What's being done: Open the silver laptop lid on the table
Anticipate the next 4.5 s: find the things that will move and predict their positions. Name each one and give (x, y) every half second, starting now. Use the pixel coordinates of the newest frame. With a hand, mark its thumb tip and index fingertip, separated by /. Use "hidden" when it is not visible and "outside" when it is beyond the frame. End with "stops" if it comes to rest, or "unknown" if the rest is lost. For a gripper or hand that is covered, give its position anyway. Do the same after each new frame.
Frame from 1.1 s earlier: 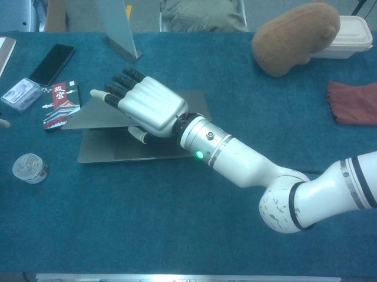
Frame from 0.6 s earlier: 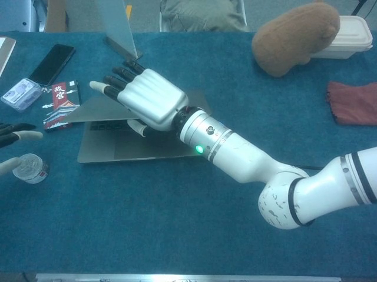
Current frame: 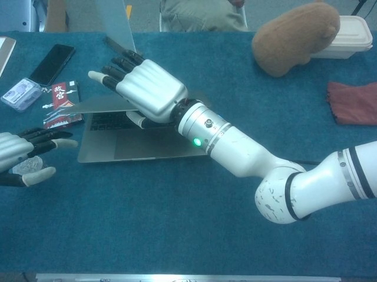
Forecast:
silver laptop: (142, 124) (142, 124) (142, 122) (141, 109) (140, 95) (140, 89) stops
left robot hand: (54, 170)/(76, 144) (74, 172)/(92, 148) (80, 176)/(96, 153) (80, 179)/(96, 155) (78, 179)/(94, 155) (71, 171)/(87, 147) (62, 160)/(79, 135) outside outside outside
right robot hand: (127, 113)/(90, 74) (131, 108)/(94, 68) (138, 96)/(103, 55) (151, 70)/(121, 28) (162, 45)/(136, 9) (167, 24)/(145, 0) (206, 14)/(191, 0) (303, 31)/(299, 0) (356, 55)/(362, 0) outside

